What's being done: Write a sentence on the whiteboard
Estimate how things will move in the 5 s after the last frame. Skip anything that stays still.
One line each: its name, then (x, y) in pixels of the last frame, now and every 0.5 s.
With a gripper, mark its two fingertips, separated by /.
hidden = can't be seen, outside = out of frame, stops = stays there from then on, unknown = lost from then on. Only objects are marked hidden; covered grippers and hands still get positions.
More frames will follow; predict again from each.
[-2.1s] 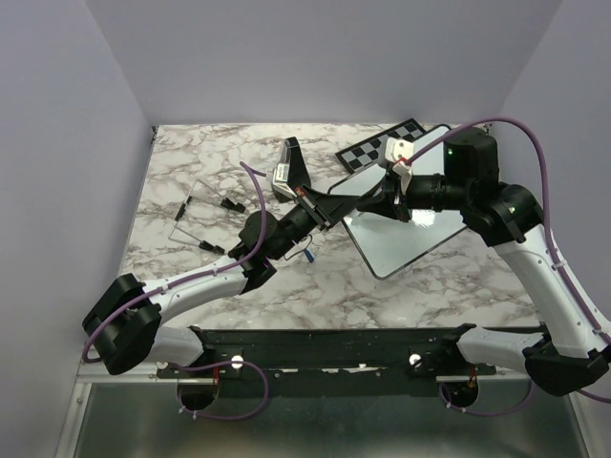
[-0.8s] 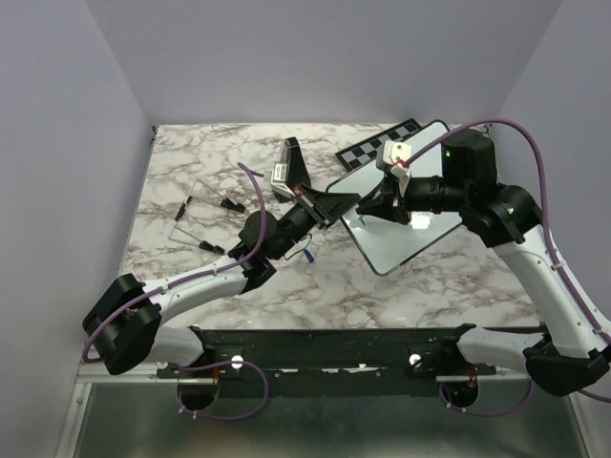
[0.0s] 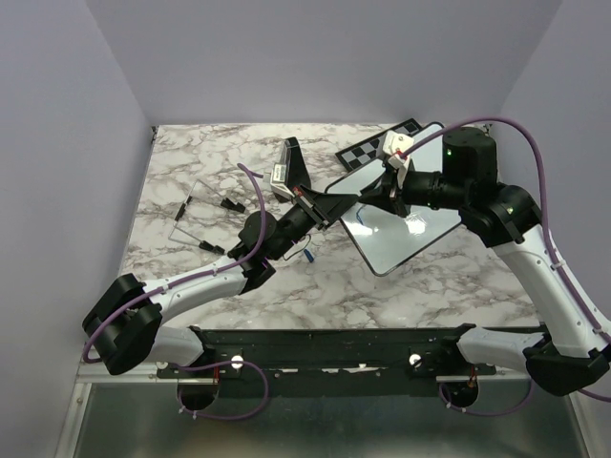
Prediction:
robot's right gripper: (360, 195)/(362, 191) (359, 203)/(360, 200) (359, 205)/(360, 201) (366, 201)/(367, 198) (363, 209)/(364, 206) (355, 209)/(356, 206) (363, 187)/(364, 183) (370, 192)/(371, 189) (371, 194)/(372, 190) (369, 194)/(370, 191) (366, 201)/(367, 197)

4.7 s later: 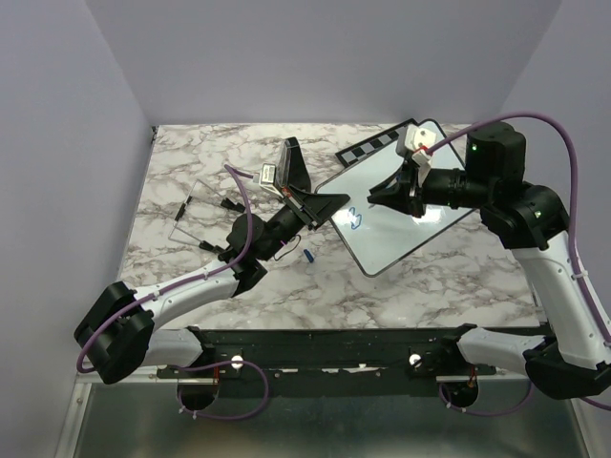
blue marker: (379, 198) (376, 202) (373, 205) (372, 202) (372, 200) (373, 199) (376, 198) (377, 193) stops
robot's right gripper: (369, 195)/(370, 192) (365, 203)/(366, 199) (363, 202)/(364, 198) (364, 199)/(365, 196) (363, 193)/(364, 190) (360, 203)/(361, 200) (367, 200)/(368, 196) (365, 192)/(367, 189) (370, 183)/(371, 180) (365, 180)/(366, 177) (369, 189)/(370, 186)

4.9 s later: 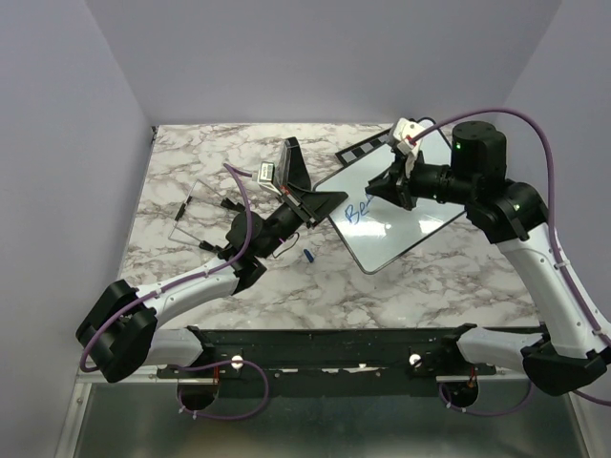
blue marker: (377, 190) (381, 189) (381, 187) (380, 184) (378, 180) (379, 179) (383, 182) (388, 180) (386, 180) (384, 179) (381, 176)
robot's right gripper: (368, 186)/(369, 183) (372, 191)/(374, 187) (372, 179)/(374, 176) (371, 181)/(372, 178) (372, 175)/(373, 172) (367, 173)/(369, 170) (373, 188)/(374, 185) (378, 176)/(379, 173) (375, 179)/(377, 176) (376, 175)/(378, 172) (374, 170)/(375, 167)

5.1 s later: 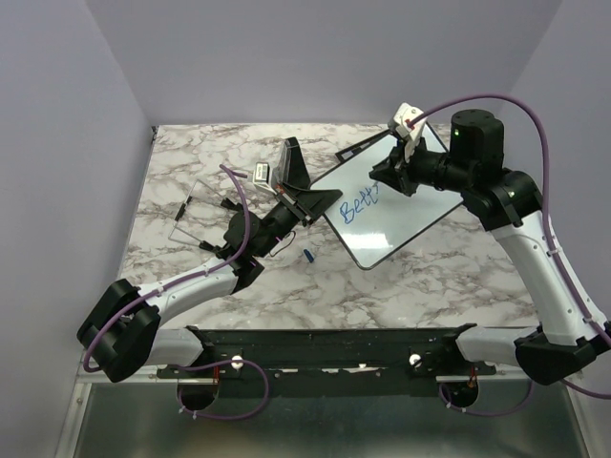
blue marker: (380, 176) (382, 189) (385, 183) (387, 177) (388, 177) (389, 183) (389, 173) (396, 170) (403, 171) (407, 169) (408, 167)
robot's right gripper: (371, 171)/(373, 168) (374, 185)/(375, 182) (381, 176)/(383, 173) (379, 169)/(381, 166) (380, 177)/(382, 174) (381, 179)/(382, 176) (383, 165)/(385, 163) (387, 164)/(389, 161) (395, 168)/(396, 165) (397, 168)/(399, 165) (399, 161)/(400, 158)

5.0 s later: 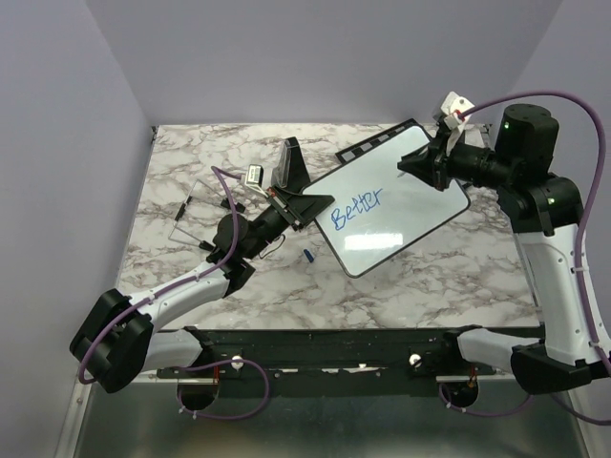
blue marker: (409, 167) (404, 161) (404, 158) (407, 164) (405, 161) (403, 161) (405, 169) (406, 175) (405, 172) (401, 173) (403, 181)
robot's right gripper: (399, 162)/(401, 159) (396, 155)/(398, 152) (396, 150)/(398, 147) (399, 158)/(401, 155) (397, 154)/(399, 152) (395, 154)/(397, 151) (397, 162)/(399, 159) (399, 174)/(401, 172) (396, 167)/(398, 164) (392, 168)/(394, 166) (395, 179)/(396, 176)

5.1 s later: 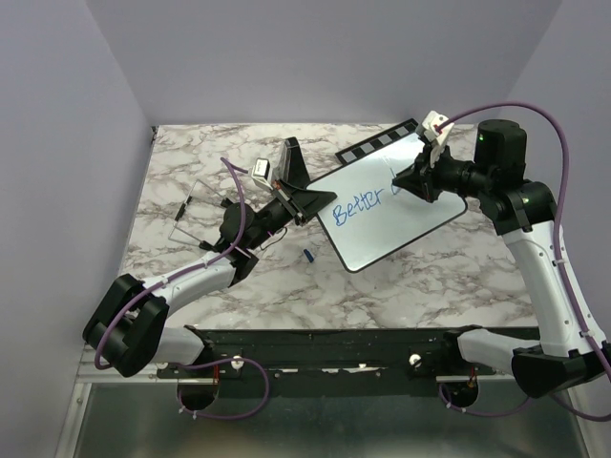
blue marker: (403, 182) (406, 176) (407, 177) (411, 173) (412, 169) (411, 169) (409, 170) (408, 170) (409, 166) stops
robot's right gripper: (395, 178)/(397, 176) (398, 170)/(400, 168) (399, 172)/(401, 170) (402, 167)/(404, 165) (404, 162)/(406, 160) (401, 163)/(403, 161) (401, 164)/(403, 161) (399, 165)/(401, 162) (400, 161)/(401, 158) (406, 156)/(408, 154) (400, 159)/(402, 156)

